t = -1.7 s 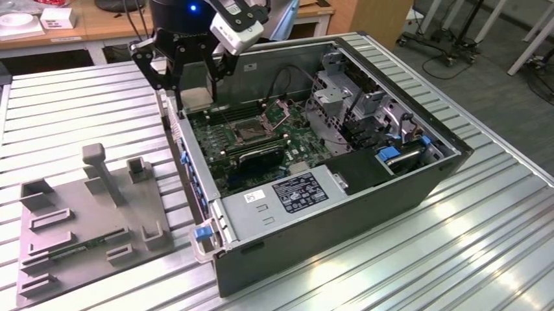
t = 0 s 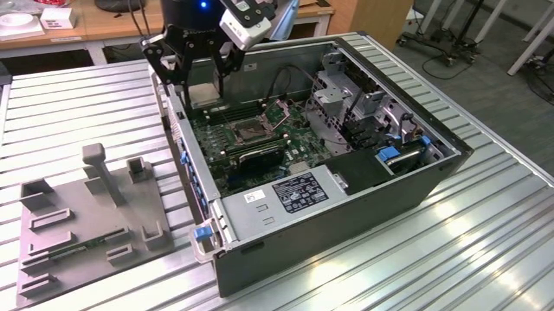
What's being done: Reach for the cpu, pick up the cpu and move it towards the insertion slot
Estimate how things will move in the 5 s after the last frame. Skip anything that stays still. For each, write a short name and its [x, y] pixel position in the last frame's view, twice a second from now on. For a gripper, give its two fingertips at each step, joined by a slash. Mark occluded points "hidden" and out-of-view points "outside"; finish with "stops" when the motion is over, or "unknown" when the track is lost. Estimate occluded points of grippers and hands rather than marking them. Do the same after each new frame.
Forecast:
silver square CPU: [203, 94] [206, 93] [209, 91] [212, 89] [213, 86] [215, 83] [216, 80] [219, 77] [223, 74] [226, 71] [229, 68]
black two-finger gripper: [188, 105]/[221, 96] [191, 102]/[223, 95] [193, 100]/[226, 94] [197, 98]/[229, 92] [199, 95]/[230, 89] [201, 92]/[231, 86] [202, 88]/[232, 82] [205, 85]/[234, 79] [209, 82]/[238, 76] [213, 79]/[241, 74] [216, 77]/[244, 72]

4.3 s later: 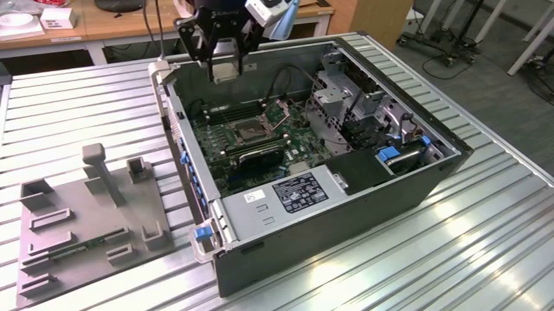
silver square CPU: [225, 72] [228, 69] [231, 68] [235, 67] [238, 65] [240, 64] [242, 63] [243, 61] [246, 61] stops
black two-finger gripper: [211, 80]/[240, 74] [215, 78]/[243, 72] [218, 76]/[246, 71] [222, 74]/[248, 69] [224, 73]/[251, 68] [227, 73]/[254, 67] [229, 71]/[255, 66] [231, 70]/[256, 65] [234, 68]/[259, 64] stops

